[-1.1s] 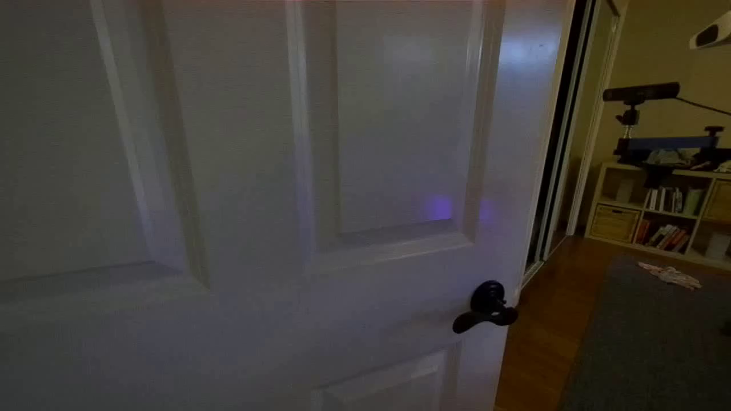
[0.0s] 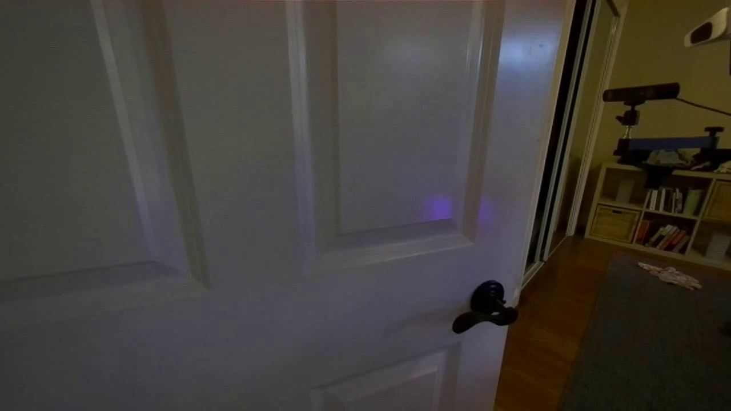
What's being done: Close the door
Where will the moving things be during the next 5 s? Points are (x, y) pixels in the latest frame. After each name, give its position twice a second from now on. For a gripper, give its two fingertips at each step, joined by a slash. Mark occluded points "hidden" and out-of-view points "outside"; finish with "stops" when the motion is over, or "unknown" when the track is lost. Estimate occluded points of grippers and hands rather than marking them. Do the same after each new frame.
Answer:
white paneled door with black handle: (272, 202) (272, 202) (272, 202) (272, 202) (272, 202) (272, 202) (269, 202) (264, 202) (252, 202) (241, 202) (231, 202)
black robot gripper: outside (691, 162)/(702, 164) (616, 133)/(630, 137) (592, 122)/(607, 129) (580, 121)/(600, 131) (544, 114)/(568, 126) (515, 108)/(534, 118) (508, 109)/(516, 115) (476, 113)/(483, 118) (449, 115)/(455, 119) (426, 115)/(431, 119)

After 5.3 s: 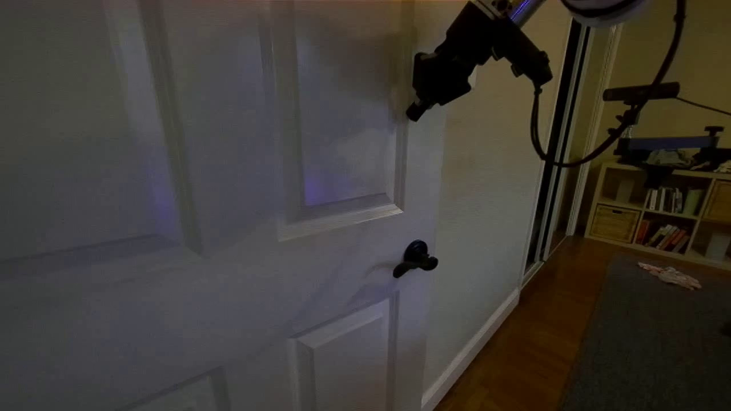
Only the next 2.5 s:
white paneled door with black handle: (224, 202) (214, 203) (205, 203) (199, 203) stops
black robot gripper: (410, 115)/(415, 119) (392, 113)/(396, 116) (375, 110)/(378, 113) (367, 111)/(370, 114) (375, 116)/(381, 120) (424, 132)/(440, 139)

